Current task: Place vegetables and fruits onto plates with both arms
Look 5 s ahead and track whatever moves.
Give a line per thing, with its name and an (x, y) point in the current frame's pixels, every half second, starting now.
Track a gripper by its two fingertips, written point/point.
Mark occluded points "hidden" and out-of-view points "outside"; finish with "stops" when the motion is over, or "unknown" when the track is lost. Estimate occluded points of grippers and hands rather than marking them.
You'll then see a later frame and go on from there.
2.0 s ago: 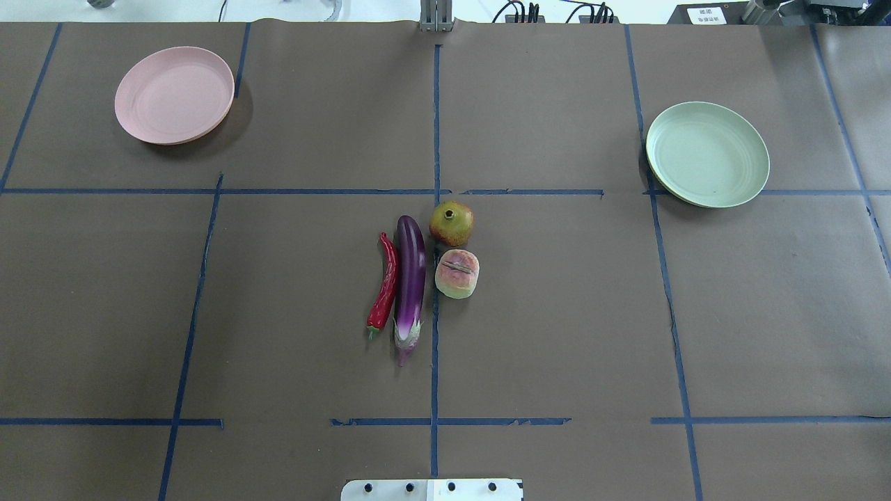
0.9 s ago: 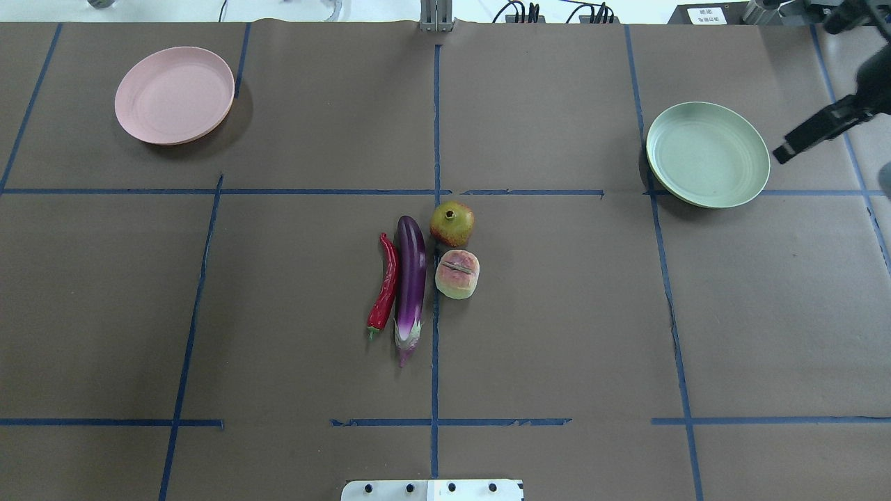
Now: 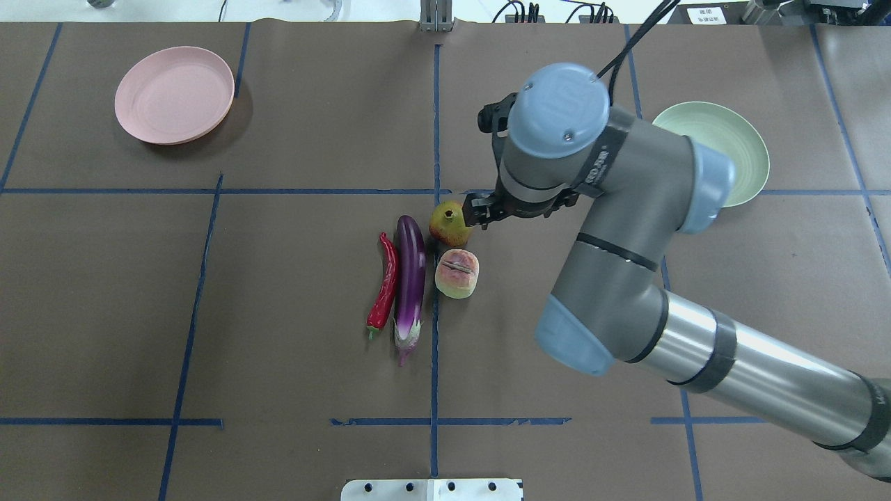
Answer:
pink peach: (457, 273) (457, 273) (457, 273) (478, 248) (508, 213) (572, 194) (648, 181) (725, 167) hidden hidden hidden
robot's right gripper: (485, 224)/(541, 213) (432, 246)/(486, 237) (429, 268)/(480, 258) (431, 275)/(477, 266) (462, 224)/(506, 218) (611, 165)/(650, 150) (702, 164)/(734, 145) (714, 164)/(754, 141) (687, 129)/(730, 114) (539, 139)/(587, 129) (429, 196)/(480, 189)

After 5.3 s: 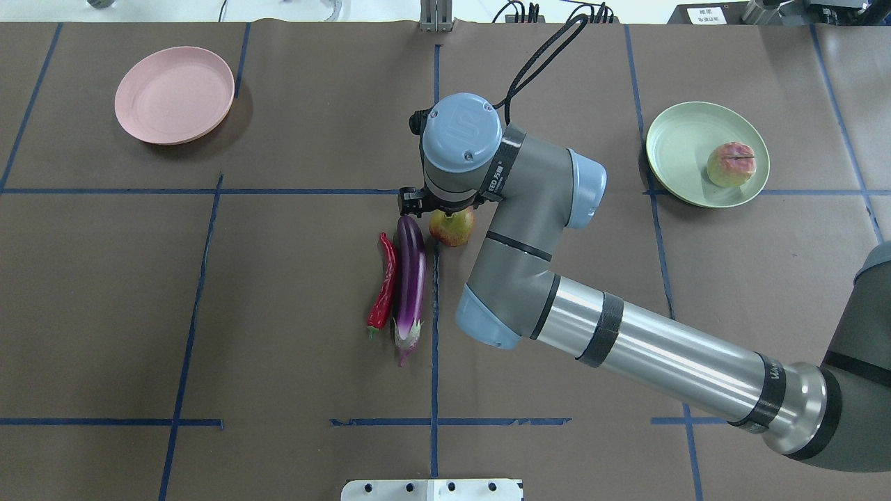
green-red pomegranate: (451, 223) (451, 223) (464, 201) (586, 130) (674, 124) (683, 131) stops
robot's left gripper: outside outside outside outside outside outside outside outside outside outside/(50, 155) (211, 218)/(264, 228)
robot's right gripper: (420, 211)/(471, 203) (427, 226)/(475, 217) (440, 203)/(483, 197) (551, 132)/(592, 121) (667, 129)/(704, 112) (677, 123)/(721, 104) (754, 71)/(804, 59) outside outside outside outside

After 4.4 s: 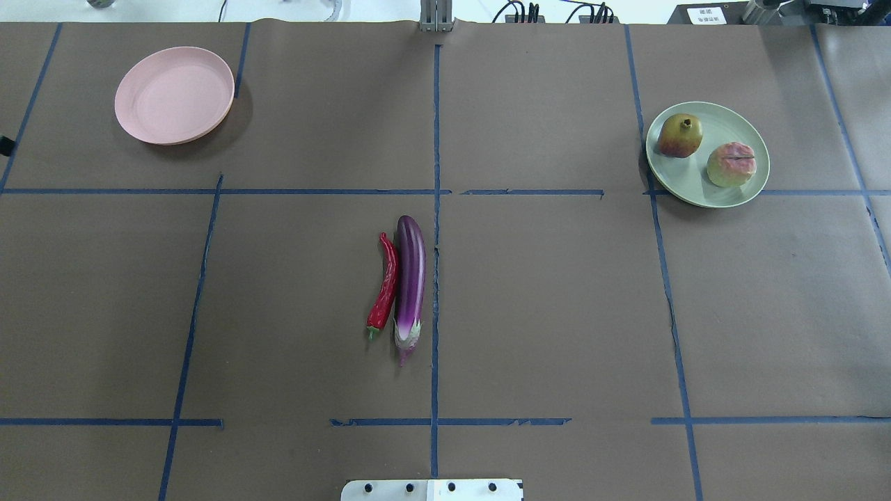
purple eggplant: (409, 287) (409, 287) (409, 287) (409, 287) (411, 286) (414, 283) (376, 208) (312, 157) (242, 117) (188, 85) (191, 85)
robot's left gripper: outside/(5, 150) (177, 202)/(229, 211) (313, 258)/(367, 261) (371, 292)/(425, 289) (392, 299)/(437, 297) (410, 297)/(426, 297) (381, 231)/(397, 229) (262, 120)/(277, 119) (191, 98)/(206, 99) (167, 92)/(202, 93) (196, 102)/(243, 101)

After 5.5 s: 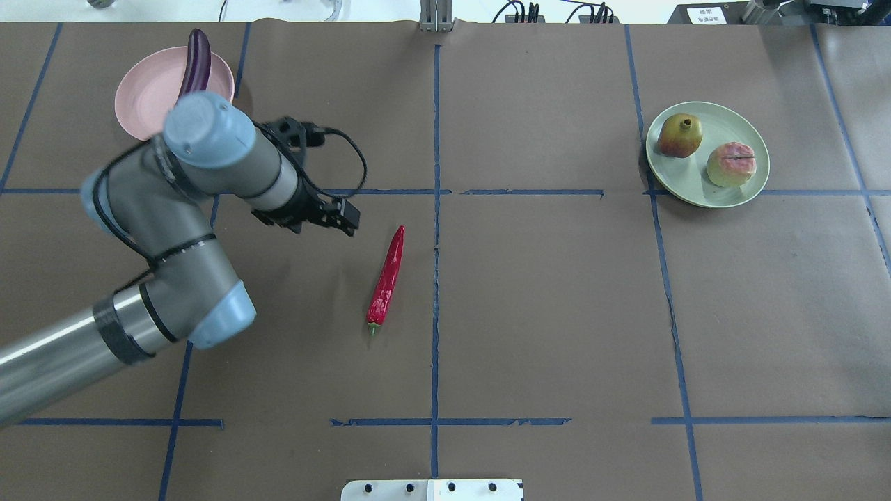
red chili pepper: (386, 281) (386, 281) (385, 280) (308, 206) (231, 132) (165, 72) (164, 79) stops
robot's left gripper: (302, 228)/(351, 230) (352, 292)/(403, 296) (358, 299)/(399, 303) (358, 261)/(371, 262) (245, 148)/(259, 148) (150, 89)/(164, 91) (129, 79)/(169, 86) (44, 63)/(93, 75) outside outside outside

